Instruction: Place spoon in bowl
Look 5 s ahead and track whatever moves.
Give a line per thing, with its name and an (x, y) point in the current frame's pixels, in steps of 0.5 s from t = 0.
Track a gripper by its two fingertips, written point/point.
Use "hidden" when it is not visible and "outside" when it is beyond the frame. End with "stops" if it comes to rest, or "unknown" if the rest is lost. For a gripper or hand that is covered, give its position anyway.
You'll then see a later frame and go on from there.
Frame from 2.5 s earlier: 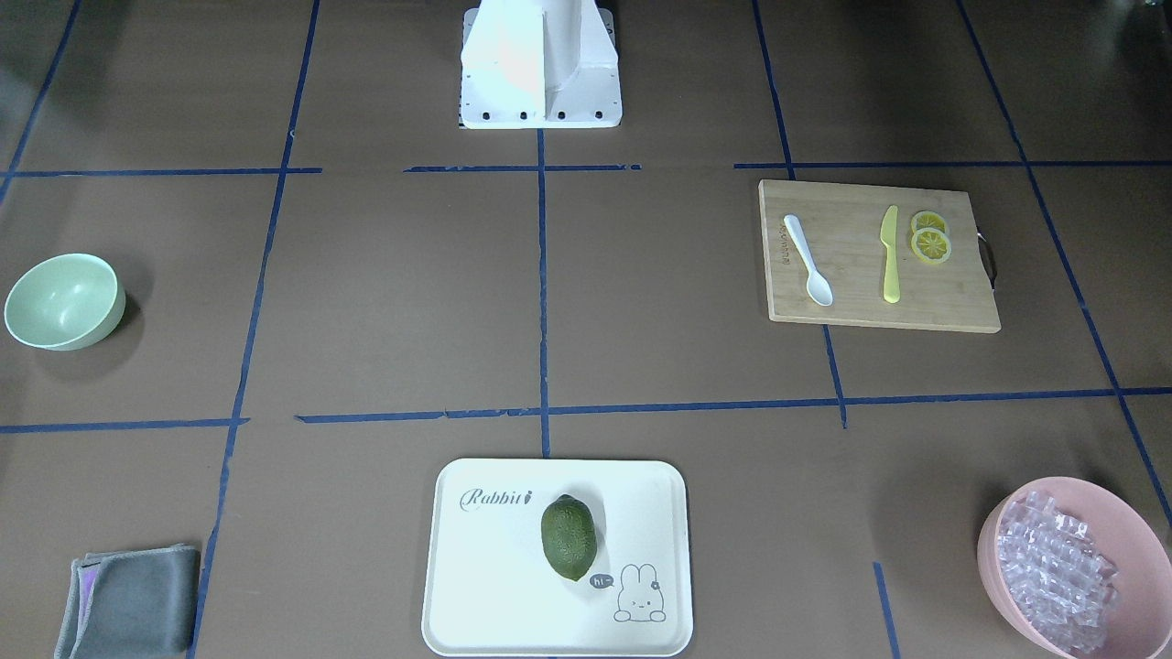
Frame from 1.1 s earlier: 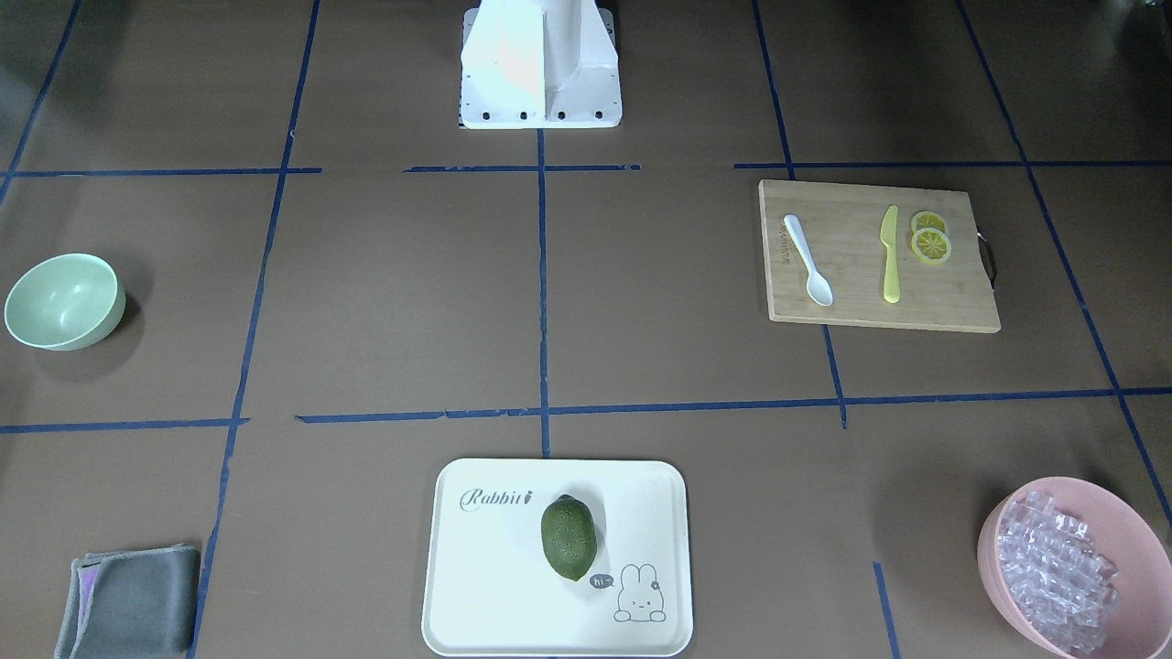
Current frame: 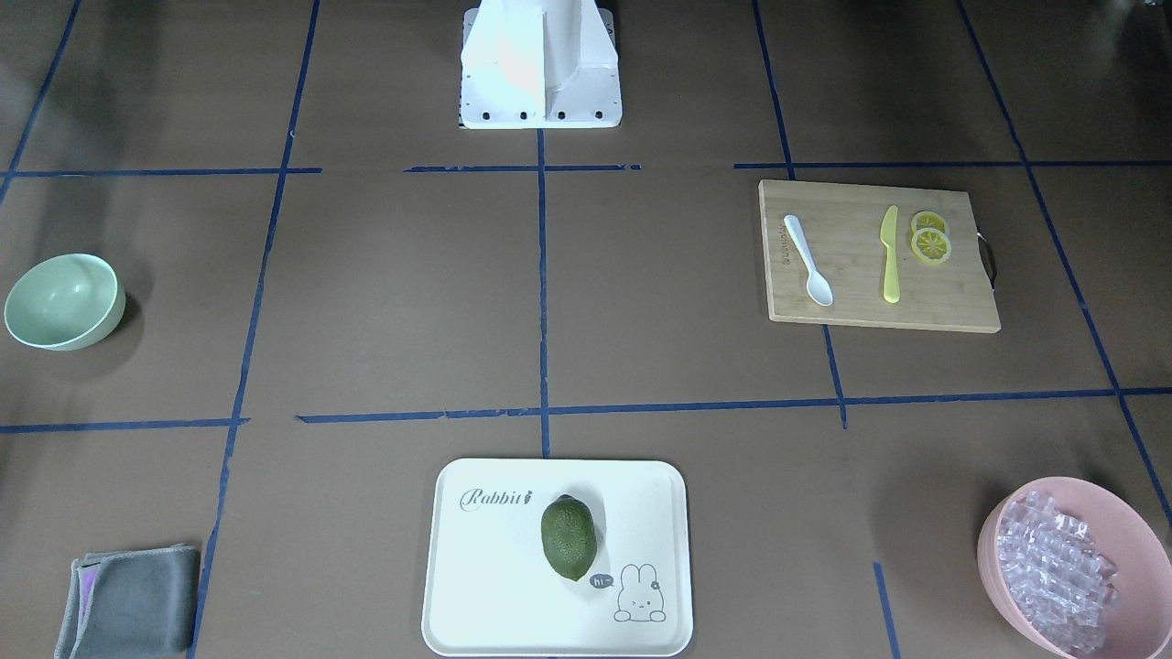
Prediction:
mint green bowl: (64, 302) (64, 302) (68, 301) (73, 301) (86, 285) (204, 264) (406, 246) (483, 240) (533, 239) (541, 253) (548, 264)
robot's right gripper: outside (41, 296)/outside (55, 300)/outside (47, 304)/(15, 304) (43, 291)/(40, 291) (135, 266)/(133, 267) (365, 246)/(362, 245) (482, 230)/(479, 230) (508, 243)/(505, 243) (507, 249)/(503, 249) (512, 251)/(493, 249)

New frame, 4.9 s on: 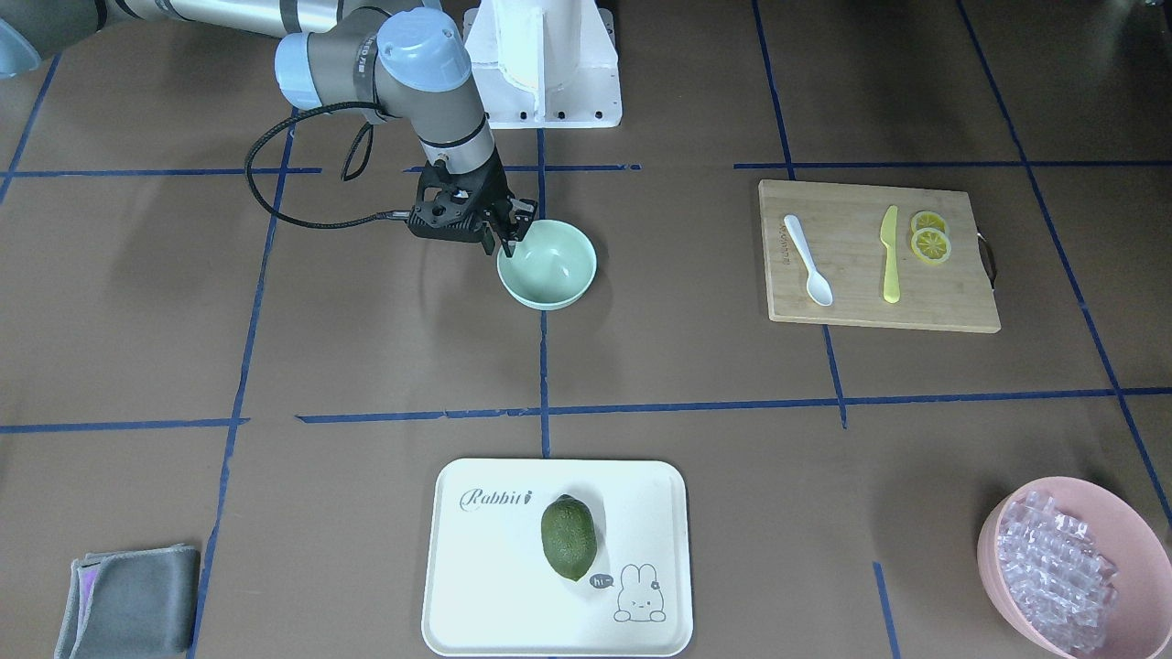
robot's left gripper: outside outside outside (1143, 171)/(1071, 165) (974, 188)/(905, 187) (874, 228)/(810, 233) (850, 259)/(794, 265) (845, 260)/(792, 266) (843, 260)/(791, 267) stops
robot's right gripper: (509, 251)/(496, 250) (524, 249)/(480, 245) (525, 246)/(463, 240) (467, 250)/(397, 244) (318, 276)/(236, 277) (136, 290)/(44, 301) (97, 289)/(4, 301) stops

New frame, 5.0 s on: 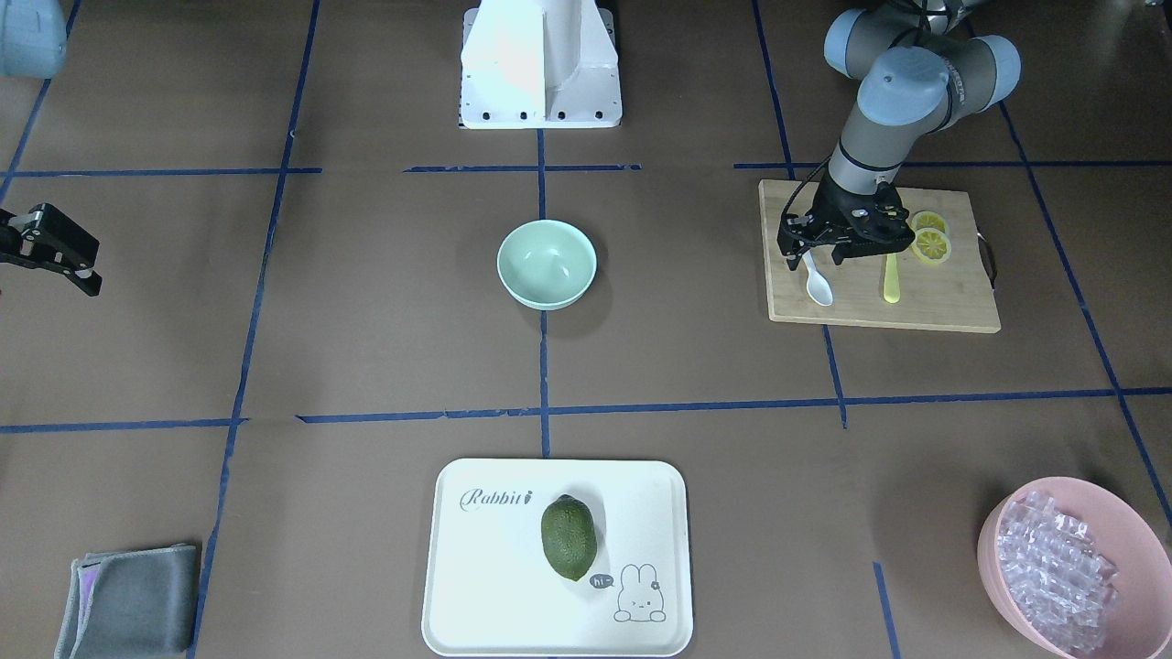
white plastic spoon: (809, 262) (807, 257) (777, 250) (691, 236) (605, 222) (563, 221) (557, 231) (553, 237) (549, 243) stops
robot's left gripper: (835, 261)/(793, 266) (819, 264)/(804, 266) (808, 244)/(799, 245) (764, 199)/(754, 201) (614, 192)/(604, 195) (560, 222)/(550, 224) (558, 225)/(548, 227) (564, 216)/(526, 224) (588, 207)/(524, 218) (758, 212)/(688, 216) (982, 242)/(906, 242)
robot's right gripper: (95, 288)/(1, 301) (91, 289)/outside (79, 288)/outside (54, 280)/outside (27, 276)/outside (26, 274)/outside (26, 274)/outside (19, 275)/outside (12, 275)/outside outside outside

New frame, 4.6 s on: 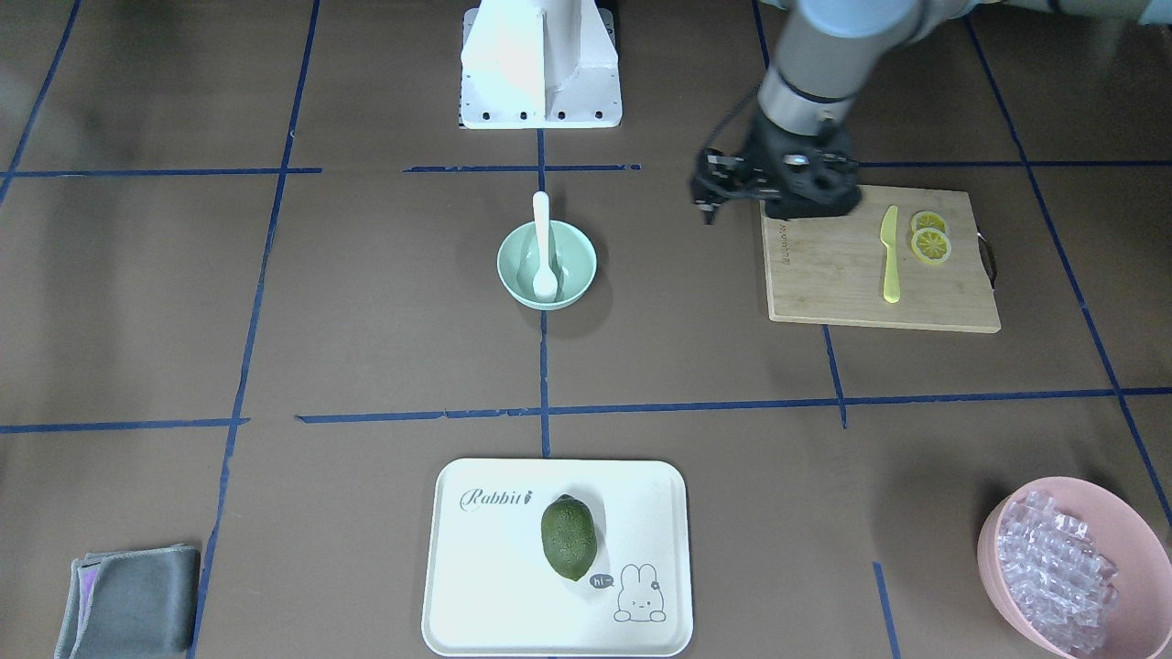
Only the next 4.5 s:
robot's left gripper: (796, 218)/(725, 222) (1028, 247)/(951, 246) outside/(1152, 258) outside outside outside stops

